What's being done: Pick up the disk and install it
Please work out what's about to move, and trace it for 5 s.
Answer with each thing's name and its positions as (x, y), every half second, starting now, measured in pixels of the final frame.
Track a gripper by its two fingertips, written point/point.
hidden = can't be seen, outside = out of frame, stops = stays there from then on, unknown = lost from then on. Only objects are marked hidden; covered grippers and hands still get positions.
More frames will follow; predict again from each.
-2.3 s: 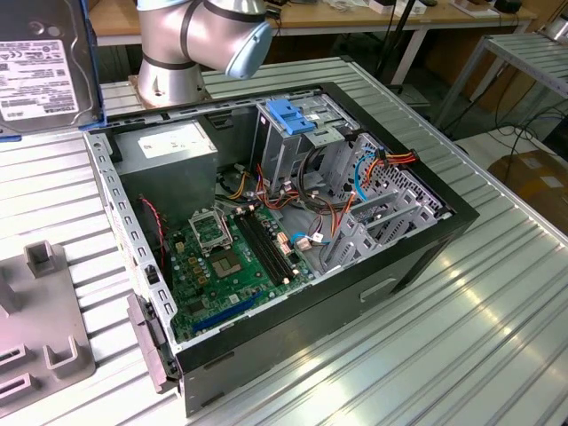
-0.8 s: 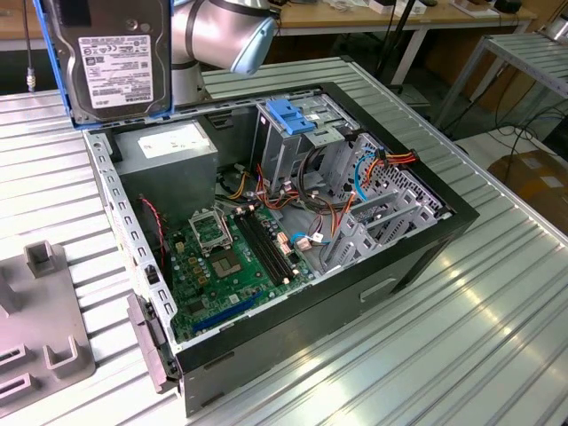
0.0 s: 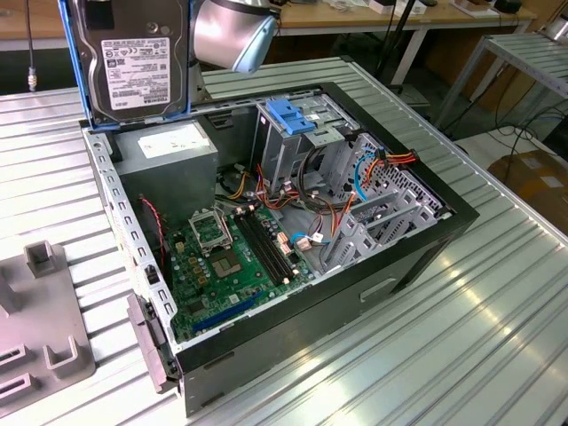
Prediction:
hard disk in blue caddy: (133, 49) (144, 50) (154, 50) (171, 51) (186, 55) (196, 58) (206, 62) (214, 65) (219, 68) stops
gripper: (99, 17)/(107, 32) (110, 18)/(119, 33) (126, 19)/(136, 33) (145, 20)/(155, 34) (157, 22)/(167, 36) (168, 26)/(178, 40) (178, 31)/(188, 45) (187, 35)/(198, 49) (193, 37)/(205, 52) stops

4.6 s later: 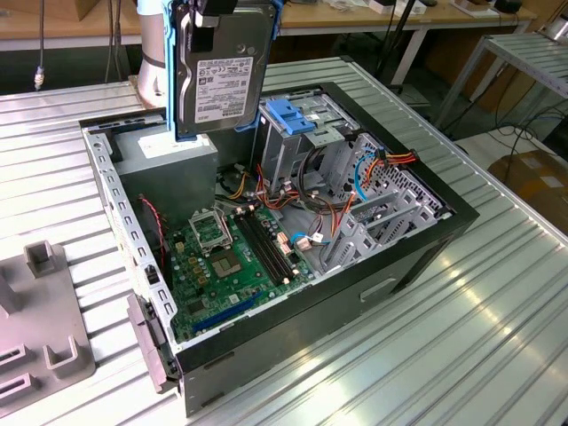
hard disk in blue caddy: (221, 68) (222, 69) (225, 72) (234, 80) (243, 87) (267, 92) (291, 92) (315, 107) (337, 124) (346, 133) (351, 139)
gripper: (194, 38)/(205, 52) (194, 38)/(205, 52) (196, 39)/(207, 53) (201, 45)/(213, 60) (215, 59)/(227, 74) (245, 63)/(258, 78) (272, 64)/(286, 78) (306, 93)/(320, 108) (324, 95)/(339, 110) (334, 106)/(349, 121) (341, 115)/(357, 130)

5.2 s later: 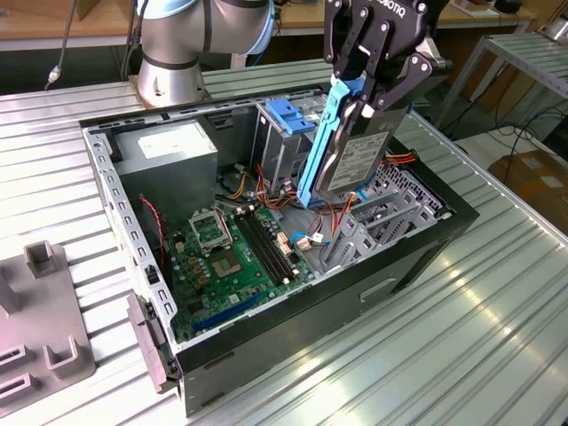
hard disk in blue caddy: (353, 142) (354, 142) (359, 142) (369, 143) (379, 143) (389, 143) (397, 144) (403, 150) (407, 154) (410, 157) (409, 161)
gripper: (341, 115)/(357, 130) (341, 115)/(357, 130) (346, 114)/(362, 130) (355, 114)/(371, 129) (361, 115)/(377, 130) (378, 120)/(395, 135) (387, 119)/(403, 134) (393, 124)/(409, 139) (398, 128)/(414, 143) (400, 131)/(416, 146) (398, 136)/(414, 151)

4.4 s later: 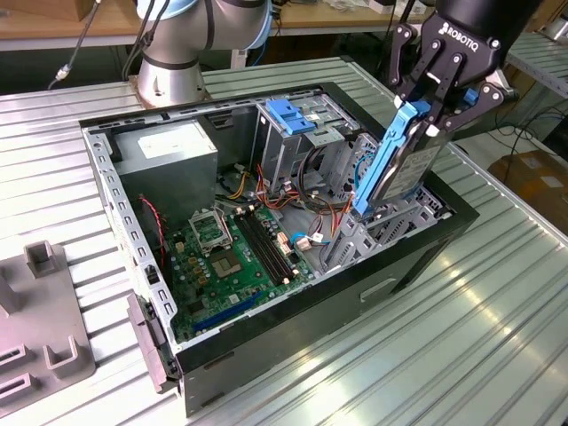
hard disk in blue caddy: (410, 156) (409, 160) (408, 164) (407, 167) (406, 171) (404, 174) (401, 177) (399, 181) (396, 186) (393, 191) (391, 195)
gripper: (400, 130)/(416, 145) (399, 135)/(415, 150) (399, 138)/(415, 153) (399, 142)/(415, 156) (398, 144)/(413, 159) (396, 147)/(412, 162) (394, 151)/(410, 166) (392, 155)/(408, 170) (390, 160)/(405, 175) (388, 165)/(403, 180) (385, 171)/(400, 186)

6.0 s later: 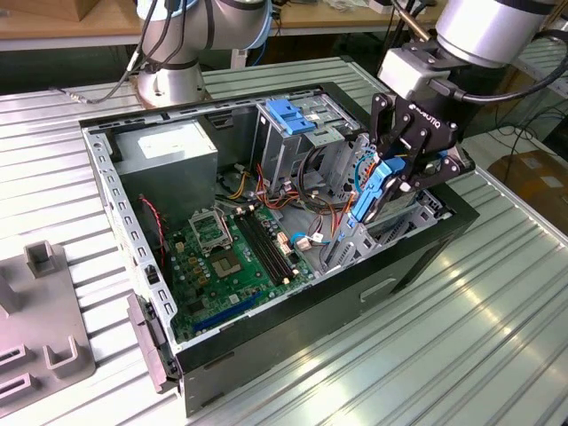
hard disk in blue caddy: (386, 202) (383, 207) (380, 212) (376, 217) (371, 225) (367, 231) stops
gripper: (381, 180)/(395, 195) (379, 184)/(393, 198) (379, 184)/(393, 198) (379, 183)/(393, 198) (378, 182)/(395, 200) (378, 181)/(395, 200) (387, 189)/(391, 193) (396, 190)/(396, 190) (397, 190)/(397, 190) (395, 193)/(395, 193) (391, 198)/(392, 198)

